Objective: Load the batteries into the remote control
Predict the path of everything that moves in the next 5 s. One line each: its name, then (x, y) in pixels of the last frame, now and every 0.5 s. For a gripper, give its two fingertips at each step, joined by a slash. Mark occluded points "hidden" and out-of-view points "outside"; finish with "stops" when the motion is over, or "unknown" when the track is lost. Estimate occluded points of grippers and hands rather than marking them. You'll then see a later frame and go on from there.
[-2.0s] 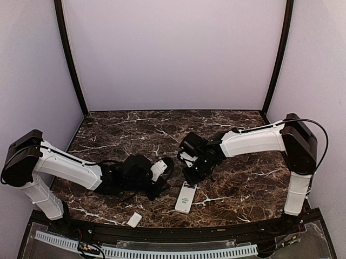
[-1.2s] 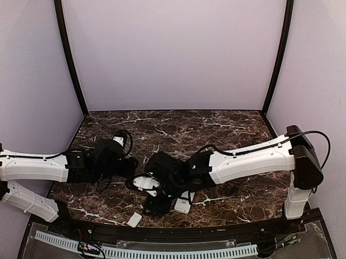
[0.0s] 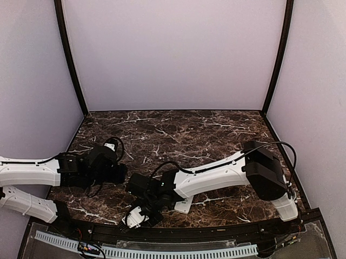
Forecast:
white battery cover: hidden hidden (137, 213) (160, 189) (169, 182) hidden hidden (177, 158) (180, 164) (183, 170) (183, 172)
robot's left gripper: (112, 167)/(127, 169) (113, 167)/(128, 170) (112, 160)/(126, 164) (127, 152)/(137, 164) (162, 176)/(162, 195) (172, 180)/(172, 187) (171, 183)/(171, 186) (172, 166)/(173, 168) (179, 172)/(180, 173) stops
robot's right gripper: (139, 226)/(136, 223) (138, 222)/(138, 222) (143, 216)/(142, 216) (167, 192)/(167, 192) (174, 186)/(174, 186) (174, 187)/(174, 187) (175, 185)/(174, 183) (190, 174)/(188, 159) (190, 158)/(189, 145) (184, 169)/(182, 162) (185, 172)/(184, 170)

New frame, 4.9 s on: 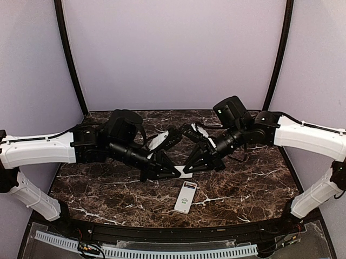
white battery cover: (183, 172) (184, 172) (205, 159) (208, 160) (211, 162) (213, 163) (213, 138) (214, 115) (214, 107) (213, 107) (206, 121)
robot's left gripper: (179, 173)/(180, 175) (176, 163)/(181, 176) (169, 171)/(180, 183) (176, 191)/(191, 207) (179, 194)/(191, 207) (176, 197)/(182, 213) (189, 159)/(198, 175) (200, 126)/(206, 133) (211, 112)/(214, 115) (214, 112)/(214, 112) (205, 123)/(205, 123)
robot's right gripper: (184, 171)/(184, 169) (185, 171)/(184, 170) (204, 157)/(205, 157) (209, 164)/(210, 164) (209, 163)/(210, 163) (215, 161)/(216, 161) (214, 146)/(214, 146) (222, 107)/(221, 107) (219, 107)/(218, 107) (217, 108)/(217, 107) (224, 126)/(227, 102)

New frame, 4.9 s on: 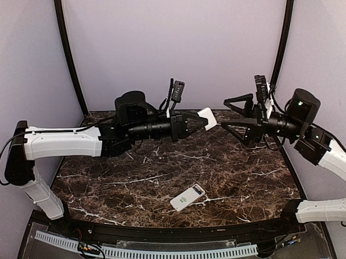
white battery cover: (207, 119) (200, 141) (200, 145) (201, 148) (201, 148) (201, 149) (202, 150) (204, 152) (219, 161) (227, 171) (218, 184)
robot's left gripper: (206, 121)/(206, 121) (199, 143)/(199, 143) (199, 149)/(199, 149) (200, 151)/(200, 151) (200, 151)/(200, 151) (200, 152)/(200, 152) (199, 152)/(201, 152) (186, 155)/(194, 164) (176, 191)/(185, 210) (180, 194)/(186, 206) (172, 195)/(177, 211)
robot's right gripper: (221, 124)/(224, 103) (213, 157)/(213, 123) (204, 161)/(201, 132) (202, 157)/(199, 134) (200, 157)/(197, 140) (201, 157)/(198, 141) (201, 156)/(198, 140) (205, 160)/(203, 144) (226, 169)/(223, 154) (228, 174)/(225, 159) (218, 190)/(214, 177)

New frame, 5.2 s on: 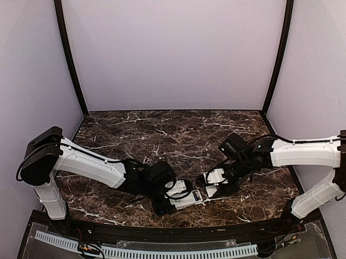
white battery cover: (212, 190) (219, 165) (222, 155) (222, 153) (219, 157) (209, 177) (203, 190) (201, 192) stops
robot's left gripper: (170, 195)/(175, 212) (190, 190)/(192, 195) (199, 196)/(199, 196) (199, 197)/(199, 197) (197, 191)/(198, 194) (163, 194)/(167, 197) (154, 197)/(159, 201) stops
robot's right gripper: (213, 196)/(209, 183) (216, 174)/(216, 161) (222, 159)/(225, 146) (222, 159)/(225, 146) (219, 162)/(221, 149) (207, 190)/(205, 178) (204, 198)/(200, 186) (204, 201)/(199, 190) stops

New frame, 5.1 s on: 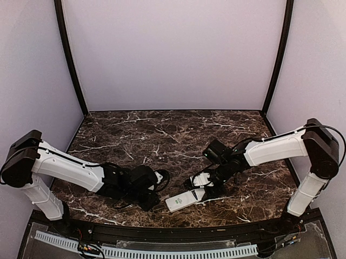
robot's left gripper: (153, 198)/(159, 202) (154, 194)/(165, 207) (165, 198)/(171, 215) (171, 199)/(174, 212) (171, 199)/(173, 211) (171, 199)/(173, 211) (171, 199)/(174, 211) (172, 198)/(174, 213) (171, 197)/(174, 213) (171, 197)/(173, 213) (182, 189)/(185, 202)
robot's right gripper: (202, 200)/(199, 188) (203, 199)/(199, 188) (203, 199)/(199, 188) (204, 199)/(200, 188) (206, 200)/(202, 188) (206, 201)/(201, 189) (204, 202)/(200, 188) (205, 192)/(199, 170) (213, 124)/(227, 110) (211, 165)/(219, 165) (206, 187)/(212, 188)

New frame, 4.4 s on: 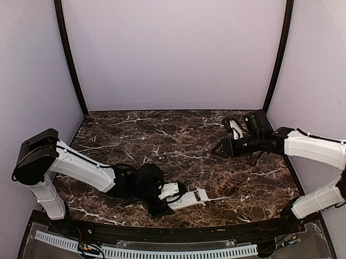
robot's left gripper: (171, 197)/(173, 213) (179, 190)/(182, 204) (185, 192)/(187, 202) (185, 194)/(187, 203) (185, 194)/(188, 203) (185, 194)/(187, 203) (182, 193)/(185, 203) (172, 193)/(175, 203) (160, 198)/(164, 208) (160, 202)/(164, 210) (164, 201)/(168, 210)
robot's right gripper: (212, 152)/(220, 151) (207, 185)/(213, 186) (203, 190)/(207, 191) (202, 192)/(206, 193) (201, 192)/(206, 193) (199, 191)/(203, 192) (199, 187)/(200, 187) (201, 186)/(204, 186) (201, 190)/(208, 190) (200, 192)/(207, 192) (199, 192)/(205, 192)

